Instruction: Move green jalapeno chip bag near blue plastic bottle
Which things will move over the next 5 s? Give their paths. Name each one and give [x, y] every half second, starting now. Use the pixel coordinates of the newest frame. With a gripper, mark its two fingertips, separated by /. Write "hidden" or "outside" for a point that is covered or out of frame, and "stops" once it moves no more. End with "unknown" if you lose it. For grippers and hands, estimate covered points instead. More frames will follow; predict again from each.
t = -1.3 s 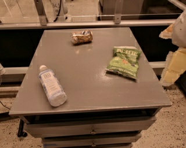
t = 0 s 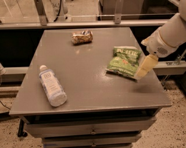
green jalapeno chip bag: [124, 62] [124, 62] [124, 62] [122, 61] [121, 61] [121, 57] [118, 45] [114, 40] [111, 42] [94, 51] [77, 61]
robot gripper with yellow fingers: [136, 77]/[142, 43] [129, 79]/[136, 50] [124, 79]/[132, 55] [124, 75]/[130, 59] [124, 71]/[128, 64] [125, 65]/[127, 59] [122, 52]/[125, 46] [118, 48]/[121, 42] [116, 49]/[119, 43] [100, 58]/[102, 50] [84, 66]/[85, 58]

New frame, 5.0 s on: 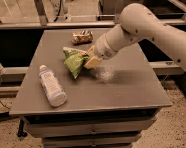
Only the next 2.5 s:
green jalapeno chip bag: [77, 61] [73, 63] [68, 65] [65, 67] stops
robot gripper with yellow fingers: [84, 66]/[85, 58] [80, 68]/[81, 59] [75, 69]/[76, 59] [75, 71]/[75, 57] [84, 72]/[83, 50] [93, 73]/[90, 43]

